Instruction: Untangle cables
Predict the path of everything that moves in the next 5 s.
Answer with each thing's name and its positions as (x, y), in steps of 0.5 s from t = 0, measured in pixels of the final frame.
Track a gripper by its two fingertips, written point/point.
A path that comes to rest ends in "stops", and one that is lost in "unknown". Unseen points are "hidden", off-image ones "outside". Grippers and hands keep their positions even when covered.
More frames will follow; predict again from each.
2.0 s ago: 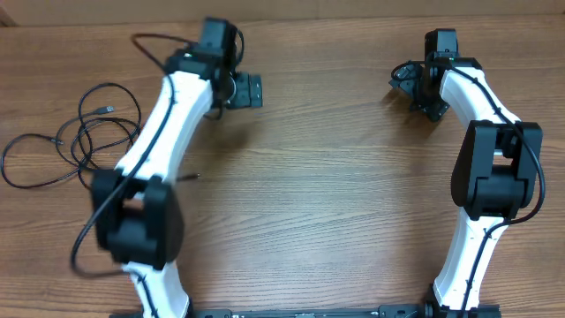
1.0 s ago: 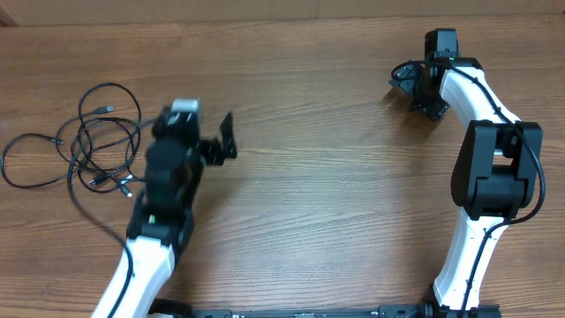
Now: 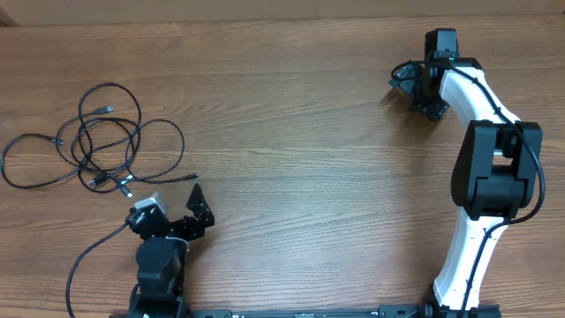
robot's left gripper: (158, 200)/(196, 185) (155, 188)/(200, 184) stops
robot's right gripper: (397, 86)/(425, 110) (397, 86)/(425, 110) (397, 86)/(425, 110) (397, 86)/(425, 110) (390, 84)/(419, 107) outside/(484, 31) (542, 13)/outside (496, 41)/(533, 78) (446, 142)/(482, 173) (422, 193)/(457, 221) (408, 217)/(440, 243)

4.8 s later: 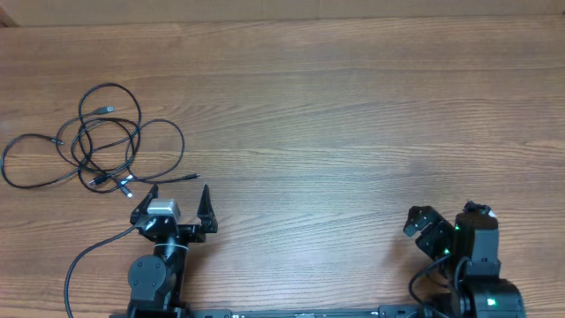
robot's right gripper: (412, 213)/(445, 239) (408, 217)/(440, 243) (425, 174)/(453, 190) (426, 171)/(454, 182) (426, 171)/(454, 182) (423, 172)/(457, 181) (398, 183)/(446, 172) stops

